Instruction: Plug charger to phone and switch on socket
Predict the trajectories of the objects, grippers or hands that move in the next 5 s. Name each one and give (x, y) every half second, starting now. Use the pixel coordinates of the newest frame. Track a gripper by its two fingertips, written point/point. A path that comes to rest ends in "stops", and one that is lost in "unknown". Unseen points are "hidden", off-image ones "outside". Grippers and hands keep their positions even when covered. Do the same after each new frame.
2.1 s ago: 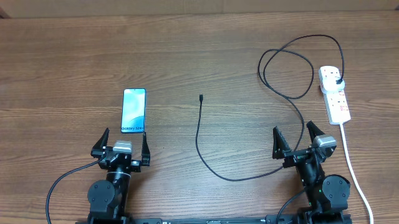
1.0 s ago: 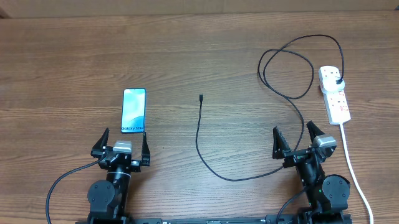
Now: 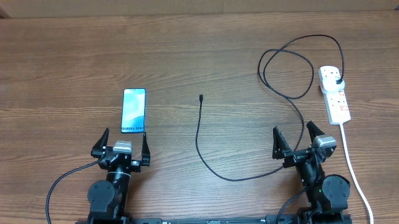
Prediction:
robot's left gripper: (109, 130)/(143, 133) (109, 130)/(143, 133) (110, 129)/(144, 133) (110, 129)/(144, 133) (105, 117)/(142, 122) (107, 93)/(143, 101) (123, 83)/(154, 88) (124, 95)/(152, 98) (121, 106)/(148, 108) (118, 108)/(145, 108) (122, 106)/(148, 106)

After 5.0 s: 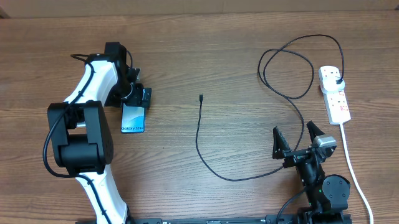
blue-screen smartphone: (133, 111) (133, 111) (134, 111) (138, 113) (146, 116) (154, 119) (158, 121) (158, 120) (158, 120) (158, 117) (163, 113)
robot's left gripper: (122, 106)/(148, 106) (120, 111)/(147, 111) (123, 111)/(145, 111) (131, 117)/(150, 108) (143, 121)/(161, 111) (146, 124)/(171, 114) (145, 124)/(172, 116) (145, 123)/(167, 116) (146, 122)/(166, 115) (148, 123)/(168, 116) (152, 117)/(173, 110)

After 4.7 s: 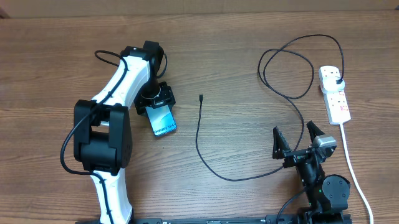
blue-screen smartphone: (159, 114) (166, 113) (170, 110) (168, 106) (172, 102) (177, 98) (182, 95) (183, 93) (180, 95) (165, 106) (147, 113)
robot's left gripper: (149, 115)/(169, 109) (157, 115)/(177, 108) (164, 115)/(181, 102) (166, 111)/(179, 95) (168, 112)/(181, 94) (176, 110)/(185, 88) (181, 105)/(187, 81) (183, 102)/(188, 78) (182, 104)/(187, 80) (161, 119)/(172, 99) (137, 121)/(148, 104)
robot's right gripper: (276, 128)/(307, 122) (274, 128)/(299, 124) (266, 133)/(288, 130) (266, 133)/(287, 130) (266, 133)/(287, 131) (266, 133)/(287, 131) (266, 134)/(287, 131) (264, 135)/(285, 133) (263, 120)/(287, 123) (260, 109)/(286, 115) (253, 108)/(276, 115)

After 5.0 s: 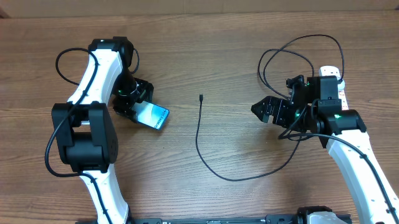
blue-screen smartphone: (147, 113) (142, 101) (143, 86) (143, 77) (149, 78) (165, 78) (170, 79) (176, 76) (182, 72) (191, 64) (209, 42)
robot's left gripper: (137, 121)/(148, 104) (131, 109)/(142, 91) (131, 88)/(143, 67) (132, 86)/(143, 65) (140, 87)/(150, 65) (157, 88)/(166, 66) (165, 89)/(175, 67) (171, 90)/(181, 68) (170, 91)/(181, 67) (176, 75)/(192, 48) (188, 53)/(205, 32)
robot's right gripper: (253, 108)/(276, 115) (250, 105)/(272, 113) (250, 100)/(270, 109) (229, 94)/(247, 101) (203, 71)/(214, 79) (191, 77)/(199, 85) (182, 80)/(189, 87) (180, 82)/(182, 84) (181, 82)/(181, 82) (201, 68)/(201, 68) (219, 42)/(219, 42)

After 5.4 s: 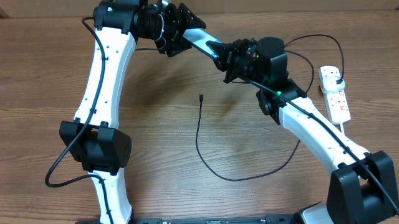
blue-screen smartphone: (202, 42) (203, 38) (199, 38) (198, 39) (193, 43) (162, 52) (159, 56) (162, 57) (156, 61) stops
robot's left gripper: (191, 44)/(203, 25) (191, 42)/(199, 27) (192, 39)/(196, 30) (194, 32)/(195, 30) (190, 34)/(190, 33) (160, 45)/(160, 44) (150, 51)/(150, 51) (164, 46)/(164, 46) (158, 54)/(158, 53) stops
robot's right gripper: (206, 46)/(206, 46) (206, 41)/(206, 41) (201, 43)/(201, 43) (201, 41)/(201, 41) (203, 36)/(199, 52) (220, 71)/(229, 90) (223, 101)/(237, 107) (208, 87)/(223, 90) (201, 97)/(210, 99) (198, 98)/(205, 100) (196, 101)/(201, 103)

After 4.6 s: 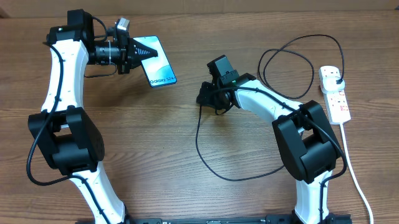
blue-screen smartphone: (154, 62) (154, 62) (157, 60) (162, 59) (171, 60) (180, 61) (182, 62) (185, 63) (186, 63) stops
black charger cable plug: (201, 98) (200, 99) (200, 86) (202, 79) (208, 91) (198, 97) (194, 97) stops
robot's left gripper: (156, 53)/(156, 53) (156, 53)/(156, 53) (156, 54)/(156, 54) (170, 50)/(170, 50) (174, 50)/(174, 50) (183, 51)/(183, 51) (185, 52)/(185, 52) (189, 53)/(189, 53) (190, 53)/(190, 53) (191, 54)/(191, 54) (193, 55)/(193, 54)
robot's right gripper: (198, 99)/(204, 101) (196, 102)/(200, 104) (201, 102)/(201, 102) (203, 87)/(203, 87) (209, 104)/(210, 104) (195, 111)/(195, 111) stops

